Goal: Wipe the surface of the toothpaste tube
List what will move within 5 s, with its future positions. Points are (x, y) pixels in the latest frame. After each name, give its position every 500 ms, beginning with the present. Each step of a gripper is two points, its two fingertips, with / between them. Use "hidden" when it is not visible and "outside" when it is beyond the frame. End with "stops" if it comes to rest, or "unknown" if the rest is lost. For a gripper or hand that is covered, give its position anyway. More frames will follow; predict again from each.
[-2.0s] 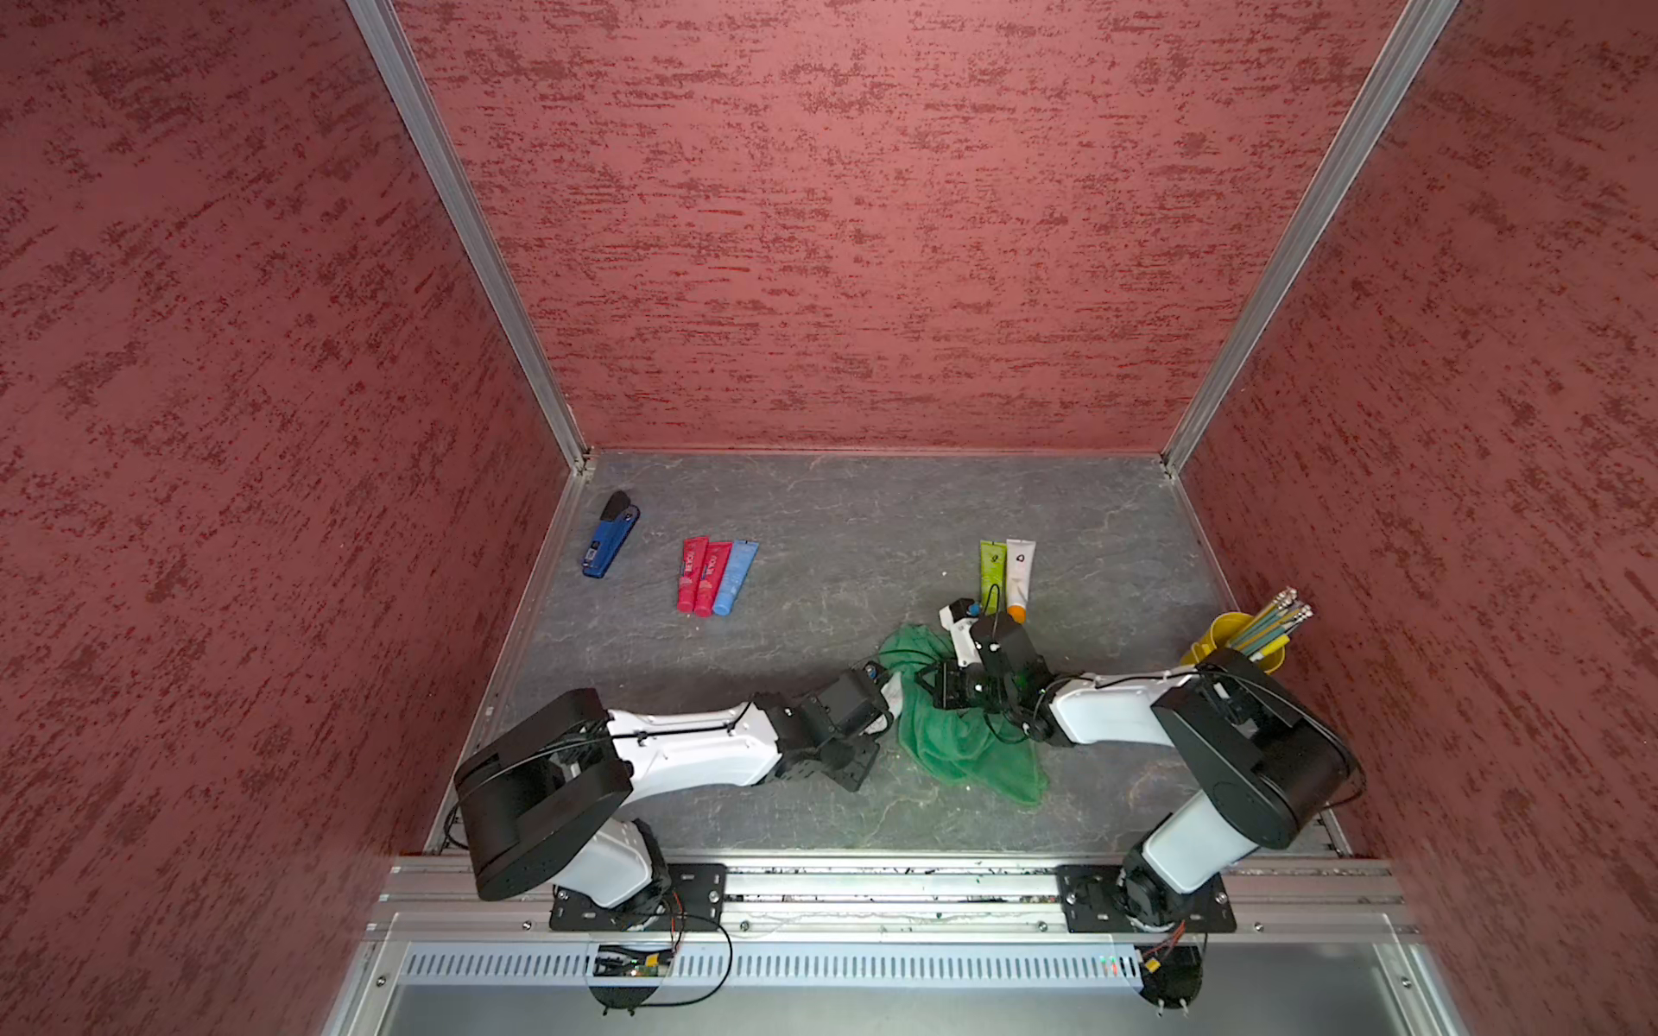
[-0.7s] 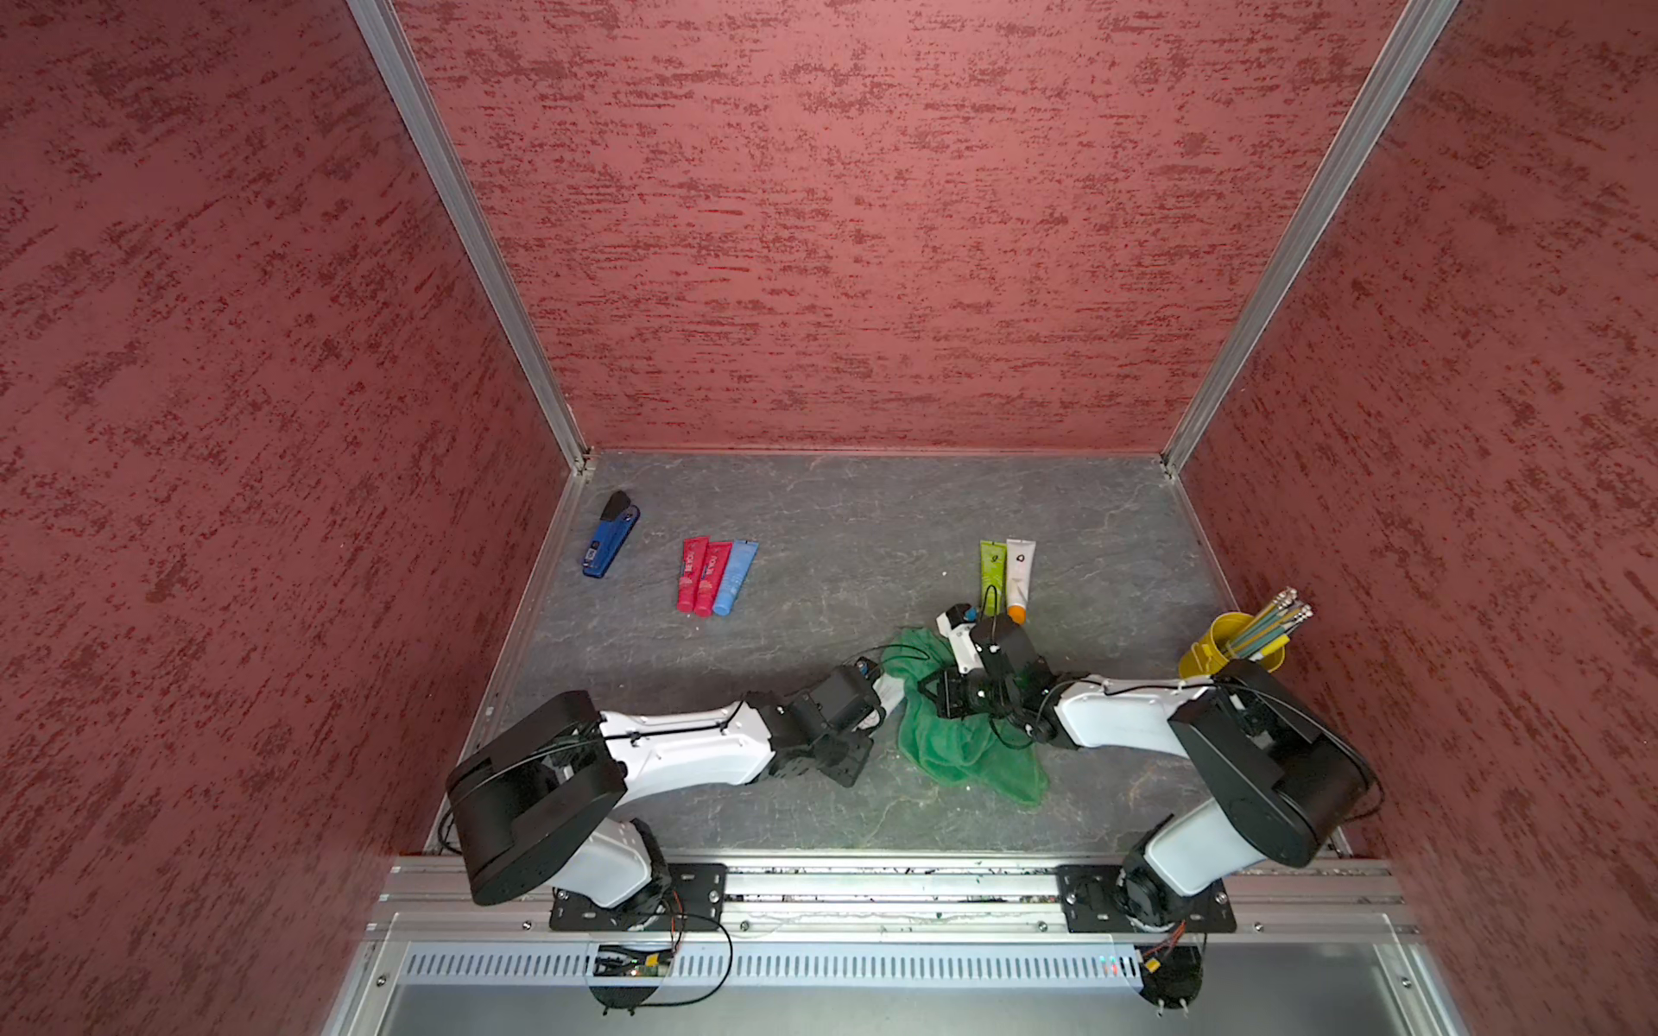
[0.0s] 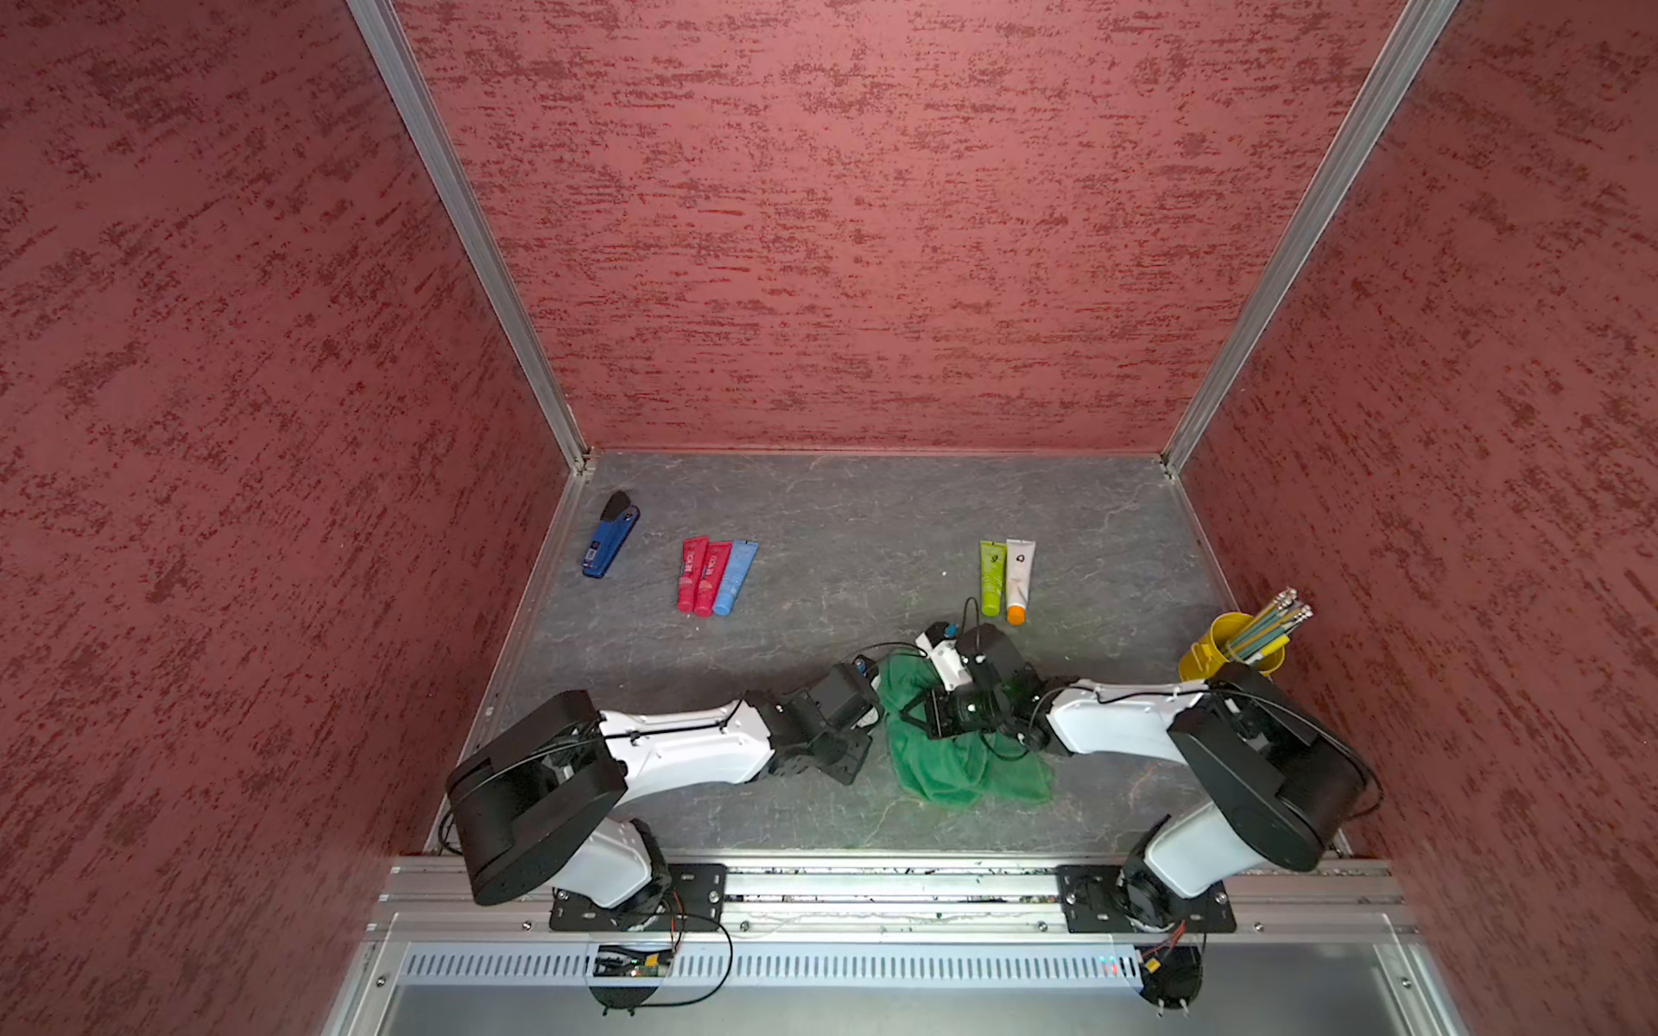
white tube with pink cap: (868, 712) hidden hidden (851, 676) (793, 602) (766, 588) (761, 584) stops
robot's left gripper: (847, 742)/(860, 749) (846, 742)/(859, 750) (845, 743)/(858, 751) (829, 720)/(842, 726) (782, 645)/(797, 647) (755, 626)/(768, 626) (746, 623)/(763, 622) (734, 621)/(763, 619) (771, 625)/(785, 624) (768, 628)/(786, 626) (769, 606)/(793, 603)
robot's right gripper: (906, 710)/(909, 709) (898, 672)/(900, 672) (867, 703)/(869, 703) (926, 683)/(929, 683) (956, 710)/(959, 710) stops

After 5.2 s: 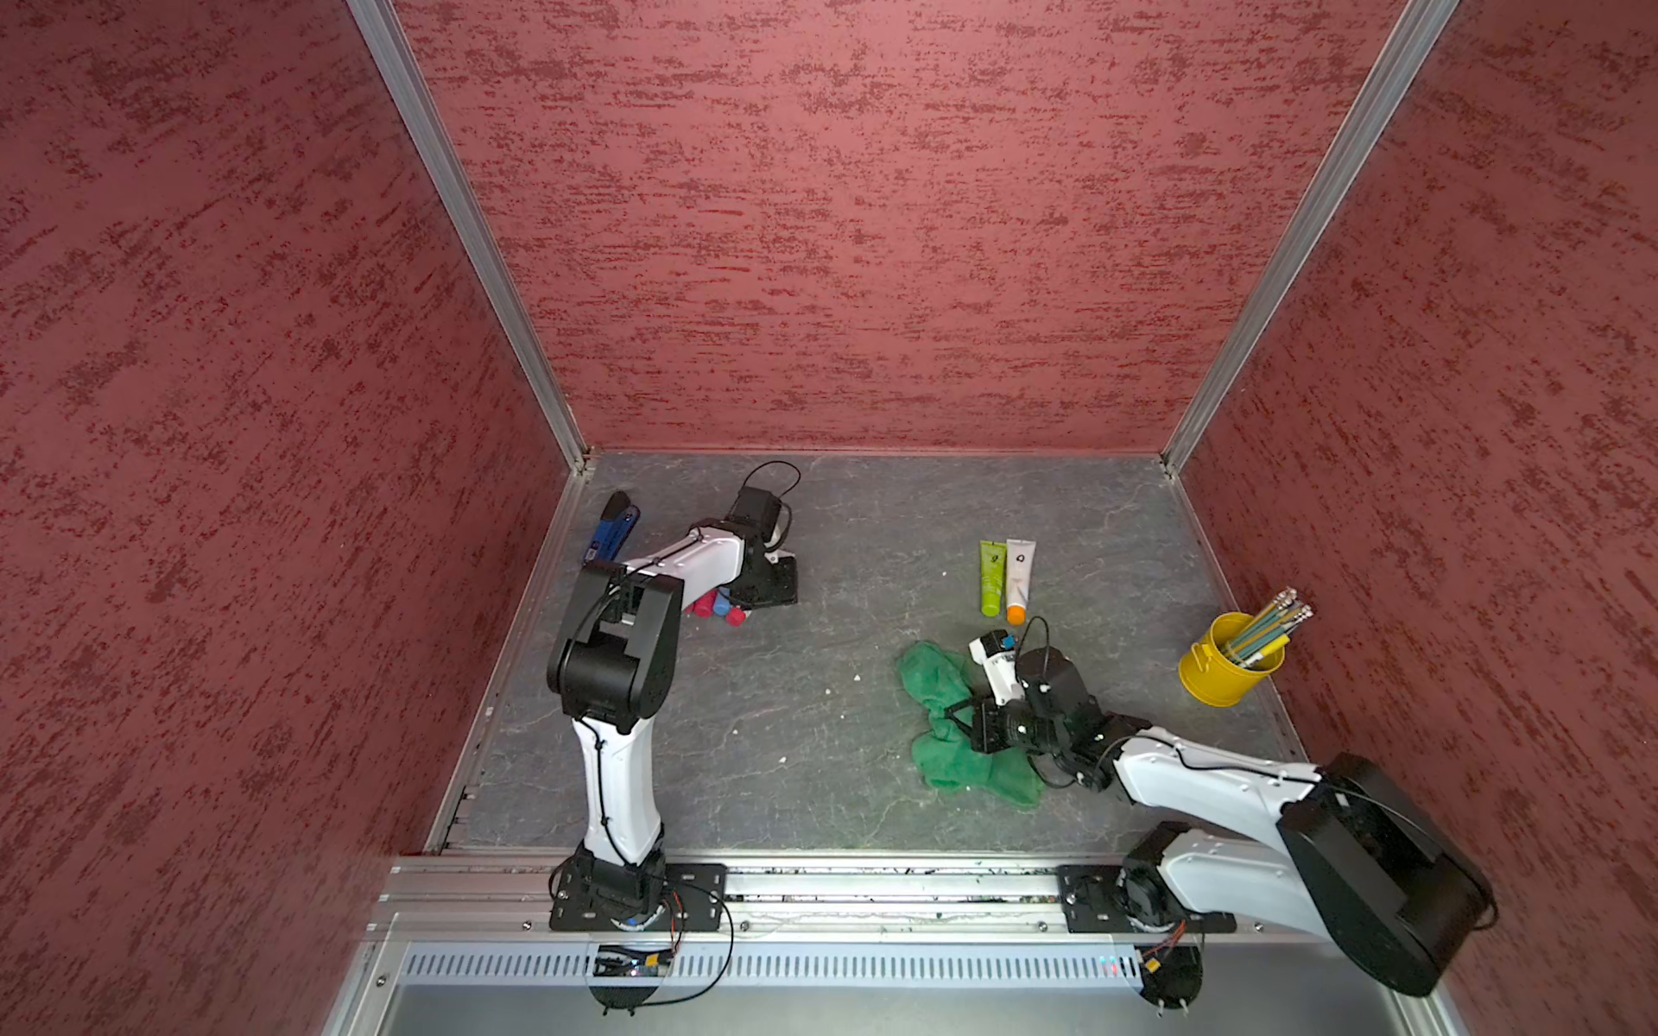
lime green tube: (992, 578) (992, 578) (992, 578) (992, 578) (992, 578) hidden hidden hidden (894, 715) stops
robot's left gripper: (769, 600)/(794, 597) (767, 586)/(799, 583) (857, 564)/(913, 572) (941, 584)/(997, 596) (955, 576)/(1005, 583) (966, 584)/(1004, 593) (957, 593)/(971, 596) (875, 660)/(890, 666) (847, 722)/(885, 746) (843, 743)/(873, 760) (863, 747)/(879, 756)
robot's right gripper: (948, 713)/(951, 712) (948, 714)/(951, 713) (961, 727)/(964, 727) (991, 713)/(994, 714) (987, 720)/(989, 720) (985, 719)/(987, 719) (985, 716)/(987, 716) (996, 696)/(999, 697) (967, 607)/(970, 607) (927, 659)/(930, 659) (893, 691)/(896, 691)

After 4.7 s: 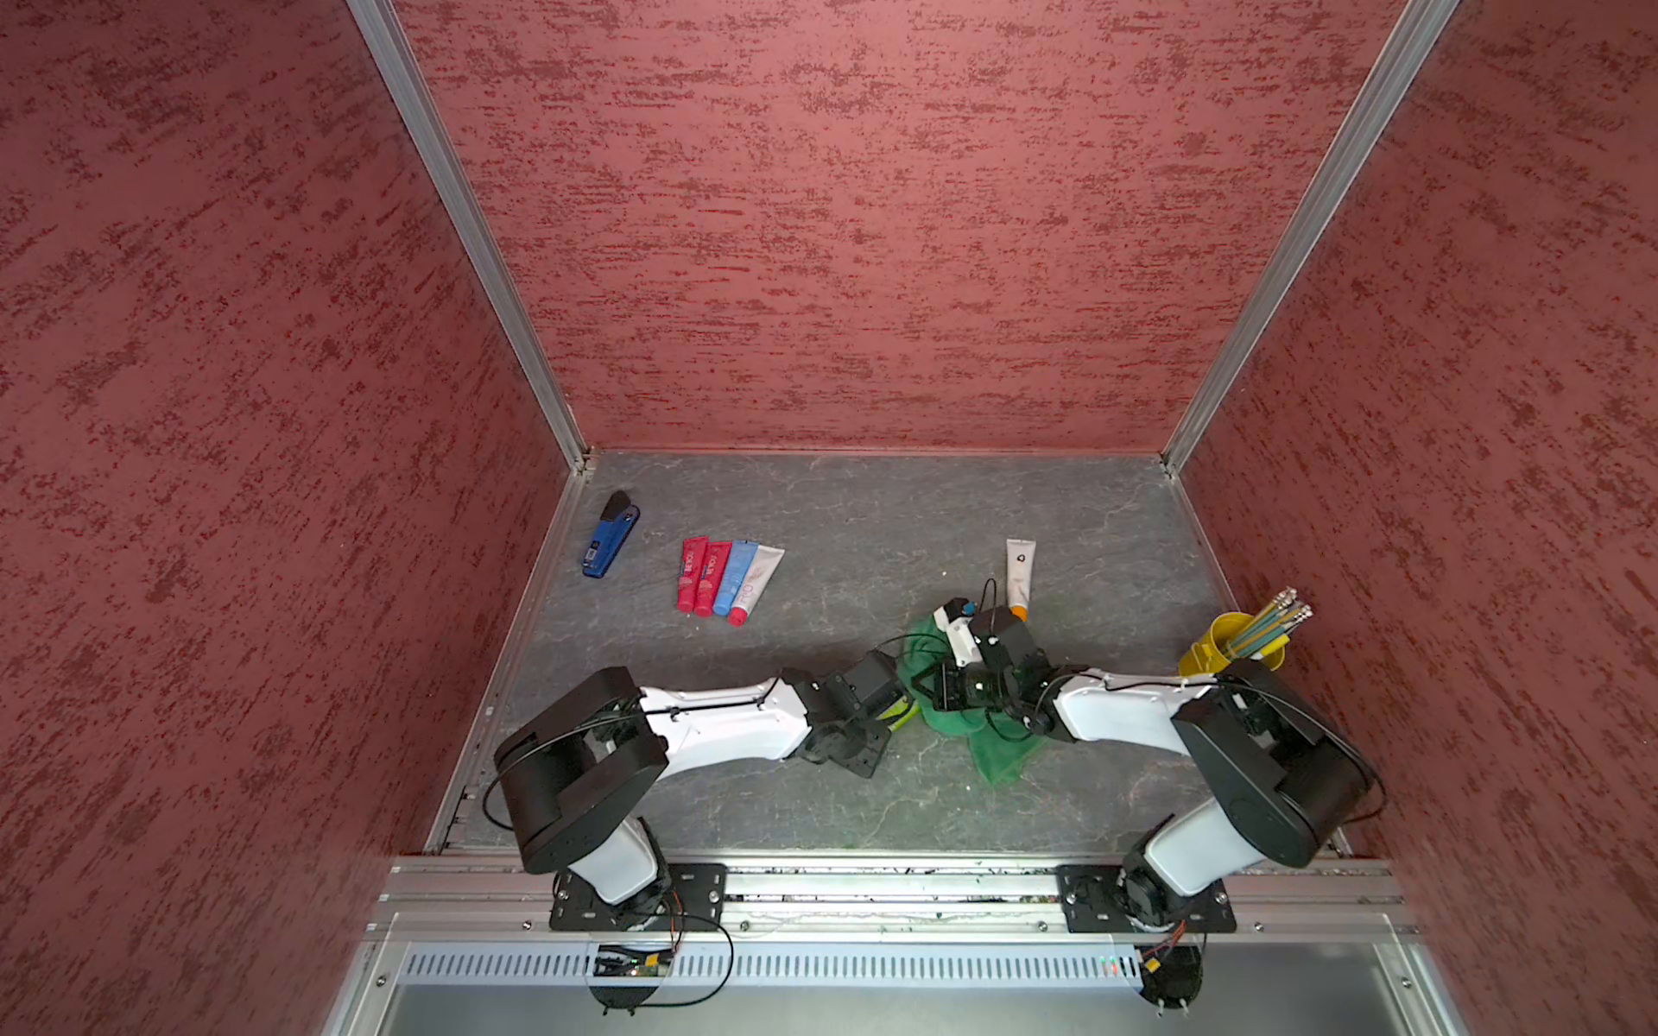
robot's right gripper: (916, 682)/(919, 682) (883, 700)/(885, 700) (929, 670)/(932, 670) (901, 700)/(904, 699) (935, 667)/(938, 668) (907, 696)/(910, 695) (917, 709)/(919, 709) (927, 681)/(930, 681) (898, 707)/(900, 707) (931, 668)/(934, 668) (899, 697)/(902, 696)

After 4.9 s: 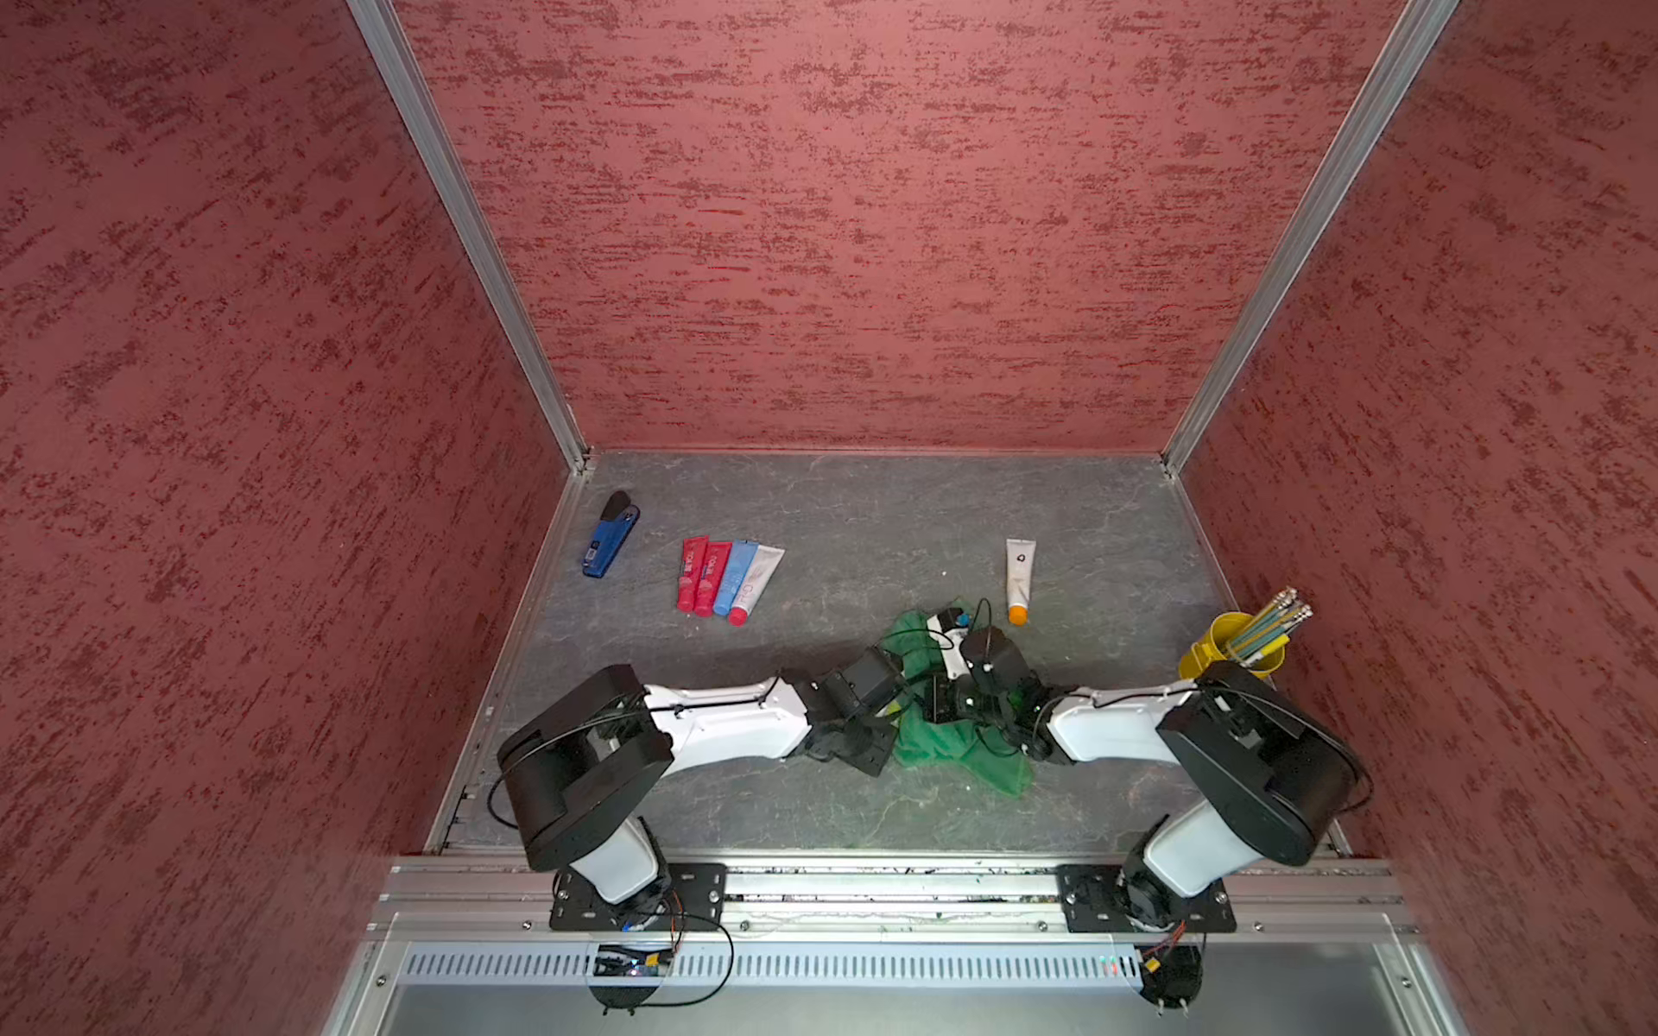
robot's left gripper: (870, 746)/(885, 754) (871, 745)/(886, 753) (872, 745)/(886, 753) (872, 745)/(887, 753) (872, 745)/(887, 753) (871, 746)/(886, 754) (868, 742)/(883, 749) (852, 743)/(894, 757) (852, 682)/(874, 681) (870, 706)/(887, 705) (877, 708)/(890, 710)
robot's right gripper: (906, 691)/(909, 690) (907, 686)/(910, 685) (917, 679)/(920, 679) (905, 693)/(908, 693) (928, 678)/(931, 678) (907, 702)/(909, 702) (973, 659)/(977, 659) (991, 680)/(994, 680) stops

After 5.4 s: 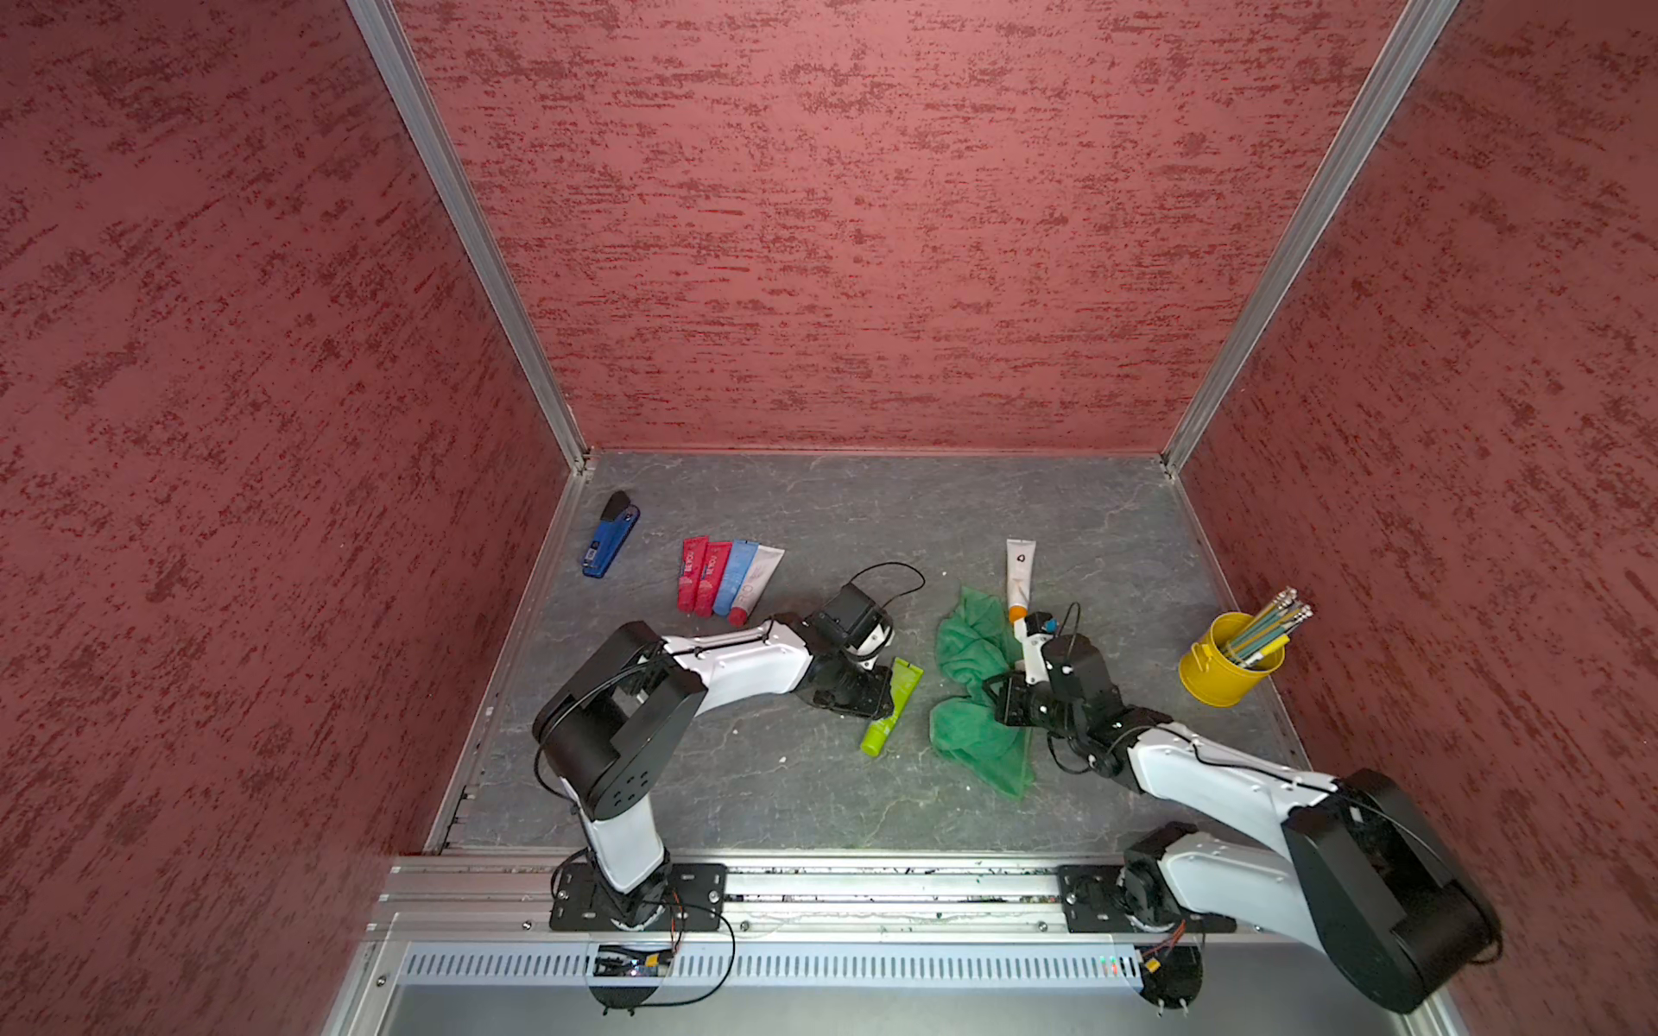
green cloth: (979, 694) (979, 694) (979, 694) (979, 694) (979, 694) (979, 694) (985, 704) (975, 714) (964, 716) stops
lime green tube: (889, 707) (873, 707) (838, 694) (820, 683) (819, 679) (819, 681) (858, 700) (882, 722) (885, 735) stops
robot's left gripper: (876, 710)/(890, 713) (865, 706)/(870, 708) (793, 674)/(796, 675) (811, 685)/(823, 694) (787, 680)/(831, 693) (791, 729)/(822, 735) (819, 738)/(834, 744) (860, 766)/(874, 776) stops
robot's right gripper: (989, 683)/(991, 683) (988, 683)/(991, 683) (987, 684)/(990, 684) (987, 684)/(990, 684) (987, 684)/(990, 684) (987, 685)/(990, 685) (991, 662)/(994, 662) (962, 661)/(965, 661) (914, 698)/(917, 698) (882, 723)/(885, 722) (921, 685)/(924, 685)

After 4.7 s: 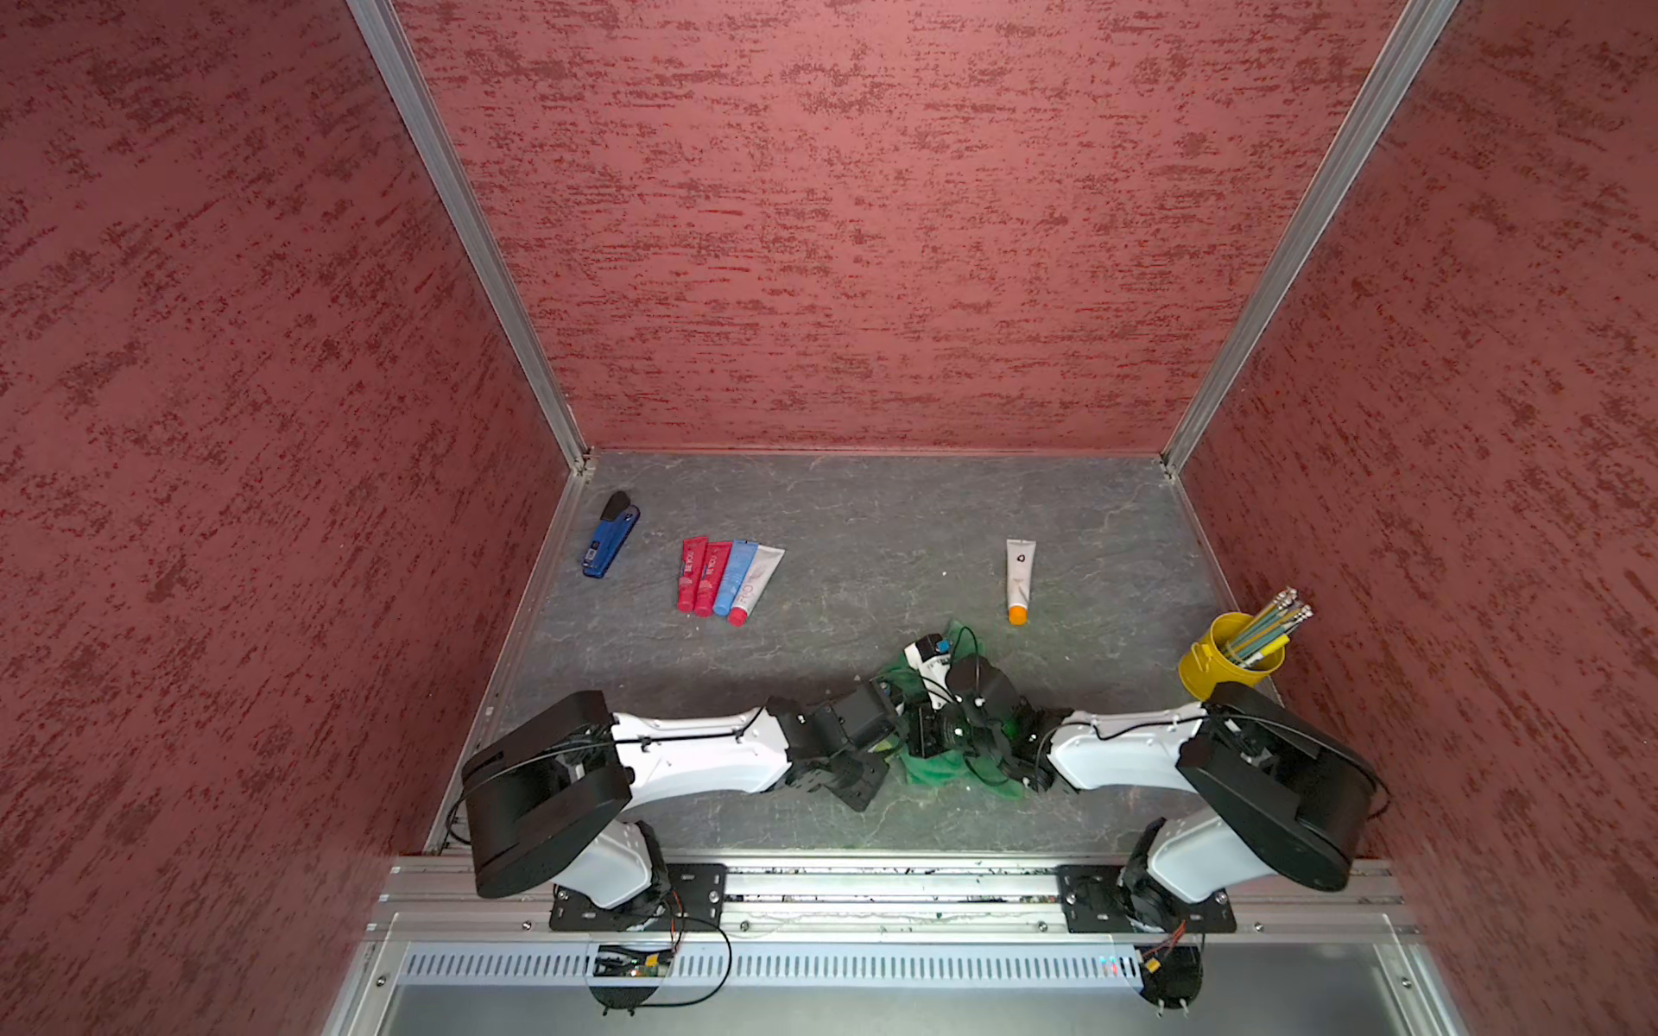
robot's right gripper: (889, 716)/(891, 715) (924, 689)/(927, 689) (896, 738)/(899, 737) (940, 701)/(943, 701) (915, 717)/(918, 717) (898, 731)/(900, 730) (924, 700)/(927, 699) (924, 703)/(927, 703) (894, 718)/(896, 717) (938, 689)/(941, 689) (896, 729)/(898, 728)

